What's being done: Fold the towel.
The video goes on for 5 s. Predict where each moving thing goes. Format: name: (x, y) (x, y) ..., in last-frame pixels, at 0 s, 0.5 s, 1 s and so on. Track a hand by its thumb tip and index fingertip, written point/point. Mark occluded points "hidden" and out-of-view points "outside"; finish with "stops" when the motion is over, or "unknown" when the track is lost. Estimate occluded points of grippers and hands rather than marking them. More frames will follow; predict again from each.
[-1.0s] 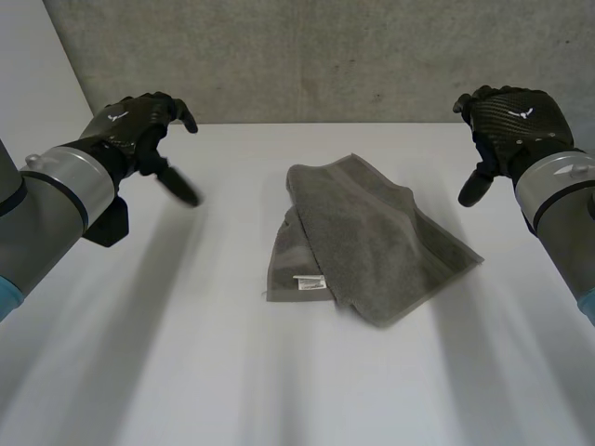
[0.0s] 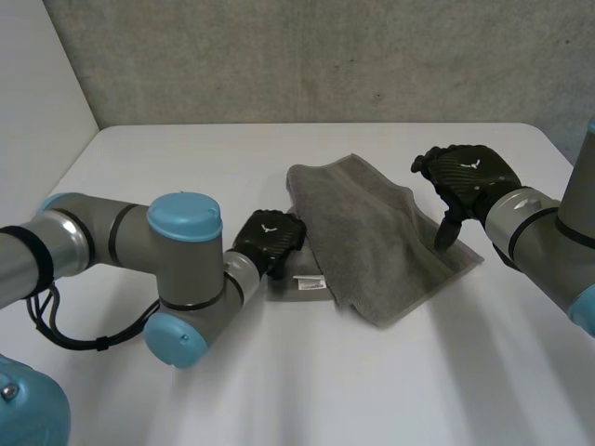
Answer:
gray towel: (363, 242) (363, 242) (325, 251) (289, 260) (266, 263) (265, 258) (265, 252) (278, 250) (313, 252) (327, 253) (331, 253)
left hand: (277, 276)/(299, 246) (303, 295)/(313, 273) (226, 254)/(236, 234) (197, 278)/(207, 250) (180, 295)/(189, 260) (179, 301)/(189, 261) (178, 308)/(189, 262) (187, 306)/(201, 257) (209, 293)/(229, 243) (243, 292)/(259, 251) (263, 278)/(273, 252)
right hand: (441, 247)/(415, 169) (438, 258)/(411, 183) (436, 268)/(407, 193) (384, 322)/(346, 249) (356, 342)/(316, 277) (366, 312)/(334, 263) (375, 281)/(353, 248) (403, 263)/(385, 239) (456, 264)/(440, 238) (478, 265)/(462, 239) (478, 266)/(462, 239)

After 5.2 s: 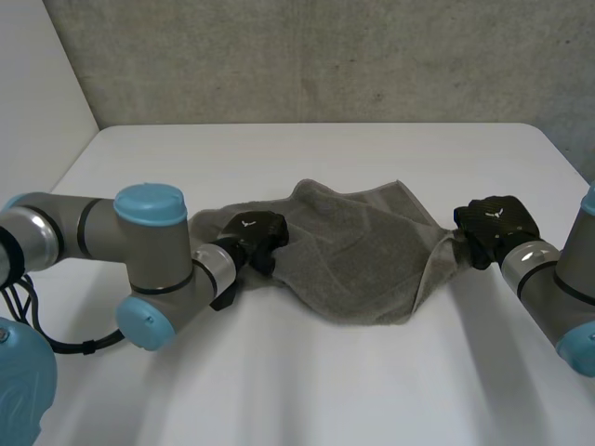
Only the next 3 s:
gray towel: (333, 253) (326, 264) (319, 276) (328, 272) (338, 270) (346, 266) (350, 263)
left hand: (269, 270)/(277, 251) (237, 262)/(244, 235) (206, 254)/(210, 220) (219, 319)/(235, 285) (241, 340)/(262, 308) (250, 302)/(268, 274) (256, 280)/(270, 260)
right hand: (478, 266)/(462, 239) (473, 251)/(457, 224) (468, 236)/(452, 209) (493, 227)/(480, 202) (504, 233)/(492, 208) (498, 242)/(486, 217) (495, 248)/(483, 223)

